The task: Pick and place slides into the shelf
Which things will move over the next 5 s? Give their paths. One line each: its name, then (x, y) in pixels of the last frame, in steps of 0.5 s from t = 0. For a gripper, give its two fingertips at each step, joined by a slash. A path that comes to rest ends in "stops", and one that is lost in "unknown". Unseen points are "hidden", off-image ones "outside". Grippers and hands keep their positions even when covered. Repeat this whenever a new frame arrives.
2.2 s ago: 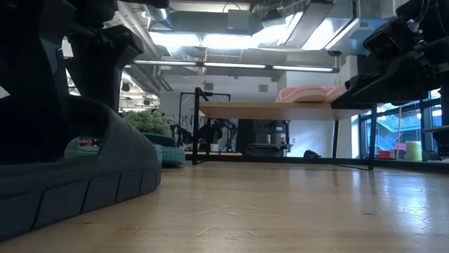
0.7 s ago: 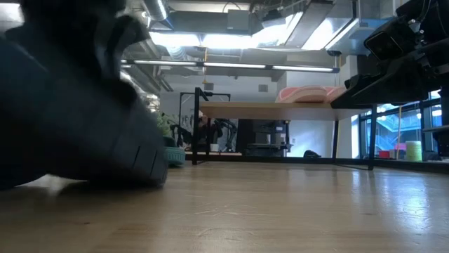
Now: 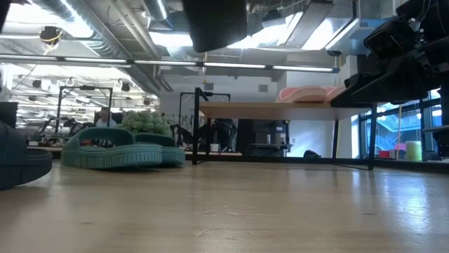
black slide sandal: (216, 20) (247, 51) (257, 73) (260, 82) (262, 85) (263, 85) (263, 85) (265, 90) (265, 91) stops
robot's left gripper: (219, 7)/(219, 7) (245, 49)/(245, 49) (255, 69)/(255, 69) (255, 77)/(255, 77) (259, 78)/(259, 78) (256, 80)/(256, 80) (257, 81)/(257, 81) (259, 89)/(259, 89) (259, 88)/(261, 90) (260, 87)/(265, 93) (261, 84)/(268, 92)
robot's right gripper: (351, 100)/(332, 105) (351, 100)/(332, 105) (354, 106)/(335, 112) (354, 108)/(336, 114) (350, 97)/(332, 105) (349, 95)/(331, 103) (349, 96)/(331, 103) stops

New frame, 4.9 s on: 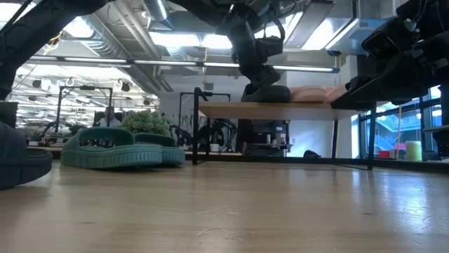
robot's left gripper: (262, 85)/(268, 92) (265, 74)/(272, 82) (252, 48)/(258, 50) (211, 24)/(206, 24) (75, 17)/outside outside outside outside outside outside outside
robot's right gripper: (351, 99)/(332, 107) (351, 99)/(332, 107) (355, 109)/(337, 115) (355, 109)/(337, 116) (352, 102)/(334, 109) (349, 95)/(330, 101) stops

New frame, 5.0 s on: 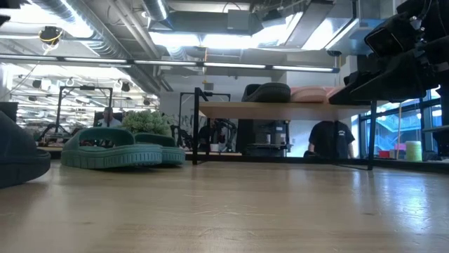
black slide sandal: (18, 154) (15, 153) (17, 153) (23, 110) (82, 67) (219, 25) (226, 62) (229, 79) (227, 90) stops
robot's left gripper: outside outside outside outside outside (218, 21)/(218, 21) (228, 59)/(228, 59) (229, 76)/(229, 76) (227, 85)/(227, 85) (225, 88)/(225, 88) (225, 95)/(225, 95)

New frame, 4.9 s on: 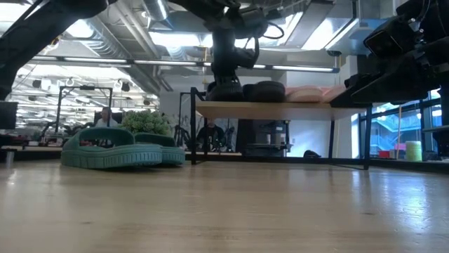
robot's left gripper: (225, 93)/(225, 93) (226, 100)/(226, 100) (227, 95)/(227, 98) (228, 96)/(228, 99) (228, 91)/(230, 100) (229, 92)/(231, 101) (231, 94)/(232, 103) (230, 94)/(231, 103) (232, 87)/(234, 95) (230, 87)/(231, 95) (226, 48)/(229, 50)

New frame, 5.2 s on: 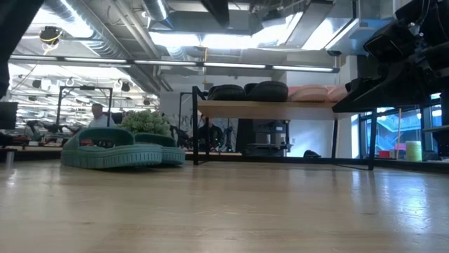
green slide sandal: (111, 150) (111, 150) (111, 150) (111, 150) (110, 150) (109, 150) (117, 125) (130, 82) (153, 61) (218, 129) (227, 148)
robot's left gripper: (226, 27)/(229, 25) (185, 36)/(185, 38) (127, 78)/(132, 84) (104, 114)/(112, 124) (88, 134)/(95, 148) (90, 137)/(97, 150) (93, 141)/(95, 143) (82, 101)/(82, 102) (178, 73)/(178, 73) (221, 126)/(221, 126) (225, 141)/(225, 142)
robot's right gripper: (354, 106)/(334, 110) (353, 105)/(334, 110) (353, 104)/(334, 109) (352, 103)/(333, 108) (349, 96)/(331, 103) stops

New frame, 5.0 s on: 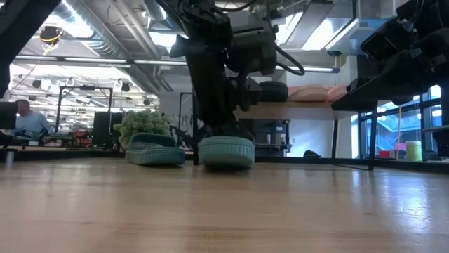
robot's left gripper: (225, 141)/(225, 142) (225, 141)/(226, 145) (228, 138)/(233, 149) (203, 115)/(204, 124) (236, 131)/(222, 119) (232, 167)/(223, 164) (232, 163)/(229, 166) (233, 155)/(234, 161) (226, 153)/(224, 157) (188, 66)/(188, 70) (146, 89)/(149, 100)
robot's right gripper: (351, 99)/(333, 108) (351, 99)/(333, 108) (351, 99)/(333, 108) (353, 104)/(336, 113) (353, 104)/(336, 113) (355, 105)/(337, 114) (356, 107)/(338, 116) (356, 107)/(338, 116) (356, 107)/(338, 116) (358, 111)/(340, 120) (358, 111)/(340, 119)

